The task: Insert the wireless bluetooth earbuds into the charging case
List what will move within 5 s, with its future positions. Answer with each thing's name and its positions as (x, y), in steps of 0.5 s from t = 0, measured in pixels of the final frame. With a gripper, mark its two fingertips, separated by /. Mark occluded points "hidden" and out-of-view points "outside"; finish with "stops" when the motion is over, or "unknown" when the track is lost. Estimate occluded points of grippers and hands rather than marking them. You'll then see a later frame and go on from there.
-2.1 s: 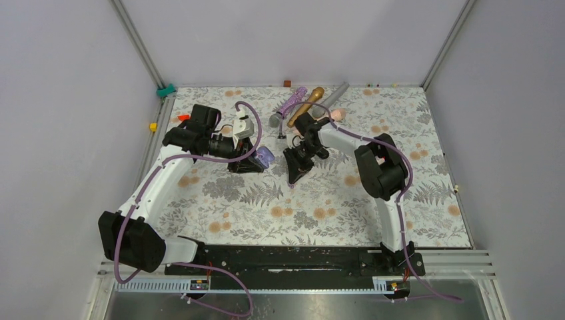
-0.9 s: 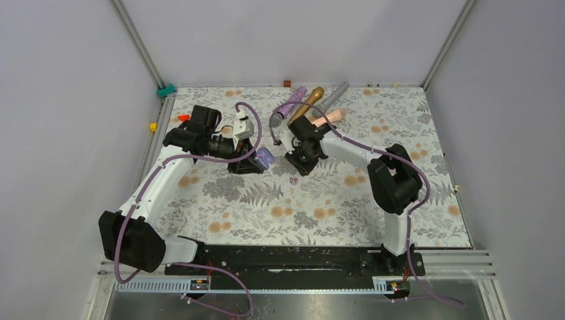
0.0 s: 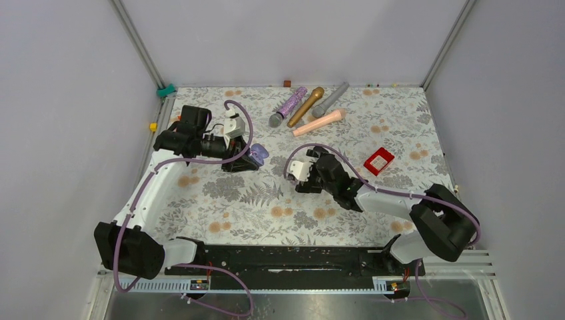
robot's right gripper: (308, 177)/(315, 154) (301, 192)/(301, 174) (295, 191)/(294, 184) (292, 188)/(291, 183) (291, 188)/(290, 182) (293, 185)/(292, 180) (292, 180)/(291, 178) (293, 178)/(293, 175) (296, 175)/(296, 175) (301, 161)/(301, 161) (297, 178)/(298, 169)

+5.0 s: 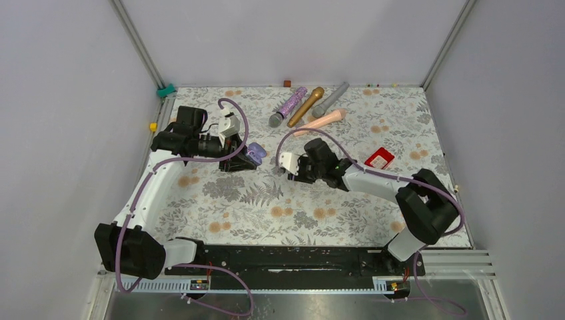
robot's right gripper: (297, 175)/(298, 166) (298, 181)/(299, 171) (297, 178)/(297, 169) (299, 173)/(299, 166) (302, 176)/(302, 168) (298, 173)/(298, 167) (298, 168)/(298, 167) (298, 161)/(298, 156) (292, 161)/(296, 153) (292, 167)/(296, 159) (291, 166)/(294, 162)

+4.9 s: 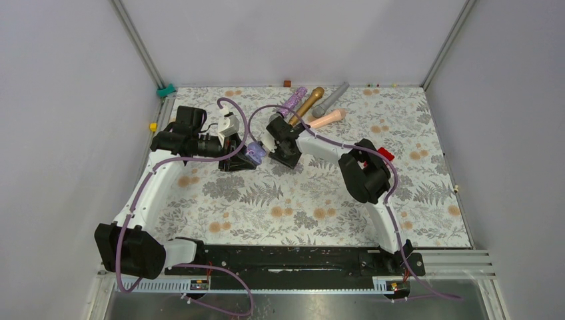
small purple earbud: hidden hidden hidden (298, 200) hidden hidden hidden hidden (308, 193) hidden hidden
robot's right gripper: (291, 167)/(294, 161) (298, 171)/(300, 168) (298, 184)/(300, 181) (296, 199)/(298, 197) (301, 197)/(302, 191) (292, 210)/(294, 206) (296, 207)/(298, 203) (304, 198)/(307, 195) (305, 193)/(308, 189) (309, 199)/(310, 192) (310, 203)/(308, 195)

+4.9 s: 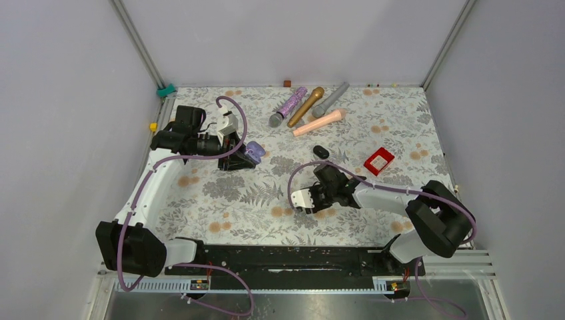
purple charging case: (254, 151) (253, 151) (253, 151) (253, 151) (255, 153) (263, 160) (282, 178) (284, 176) stops
robot's left gripper: (256, 158)/(256, 164) (255, 158)/(255, 164) (255, 158)/(255, 164) (255, 158)/(255, 164) (255, 158)/(255, 164) (266, 167)/(265, 174) (281, 188)/(279, 194) (287, 180)/(285, 186) stops
robot's right gripper: (312, 204)/(309, 196) (310, 198)/(308, 192) (309, 193)/(307, 187) (305, 188)/(305, 185) (300, 171)/(300, 169) (300, 180)/(301, 178) (297, 180)/(297, 179) (296, 179)/(295, 178) (296, 180)/(296, 178) (294, 177)/(294, 176) (292, 177)/(292, 175)

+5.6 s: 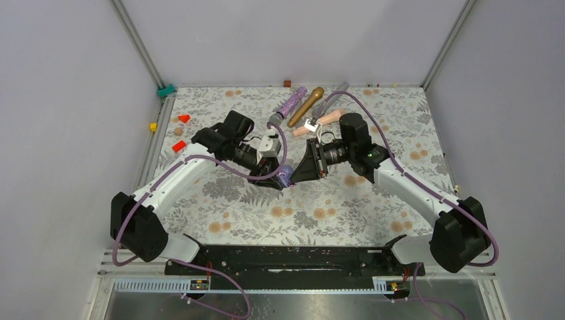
purple charging case: (284, 176) (283, 177) (283, 178) (283, 177) (280, 179) (281, 172) (286, 158) (288, 152) (288, 154) stops
small purple earbud: (290, 185) (290, 186) (290, 187) (288, 186) (285, 184) (287, 178) (293, 168) (298, 163) (298, 164) (298, 165) hidden
robot's left gripper: (286, 182)/(284, 188) (285, 183)/(283, 190) (286, 184)/(283, 191) (287, 184)/(284, 190) (284, 185)/(280, 191) (281, 175)/(277, 181) (284, 167)/(283, 173) (291, 158)/(291, 164) (293, 159)/(292, 167) stops
robot's right gripper: (290, 179)/(290, 178) (289, 181)/(289, 180) (289, 183)/(289, 181) (288, 182)/(288, 180) (285, 180)/(285, 178) (284, 177)/(284, 175) (291, 166)/(291, 164) (299, 158)/(300, 156) (300, 161)/(301, 159) (298, 163)/(299, 161) (296, 164)/(297, 162)

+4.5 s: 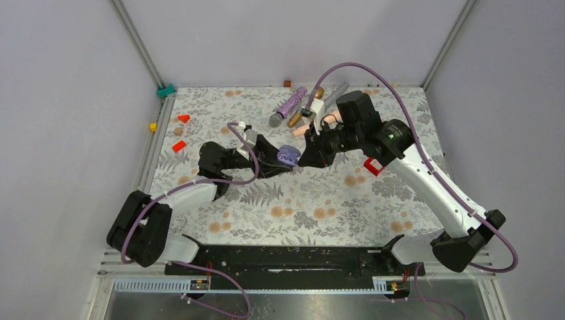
purple charging case: (289, 156) (289, 156) (289, 157) (288, 159) (287, 160) (287, 160) (286, 160) (284, 158) (274, 149) (268, 143) (267, 145)
small purple earbud: (298, 165) hidden hidden hidden hidden hidden hidden (302, 175) (314, 196) (321, 209) hidden
robot's left gripper: (294, 160)/(294, 167) (295, 162)/(295, 169) (295, 162)/(295, 170) (295, 164)/(295, 171) (295, 164)/(294, 172) (295, 164)/(294, 172) (295, 164)/(294, 172) (295, 166)/(294, 173) (280, 151)/(280, 158) (275, 147)/(275, 155) (274, 148)/(274, 156)
robot's right gripper: (298, 163)/(299, 161) (296, 164)/(297, 162) (295, 164)/(296, 162) (292, 164)/(293, 162) (290, 163)/(291, 161) (289, 165)/(291, 160) (288, 166)/(291, 160) (287, 164)/(290, 156) (313, 170)/(317, 155) (330, 187)/(334, 179) (330, 200)/(331, 191)

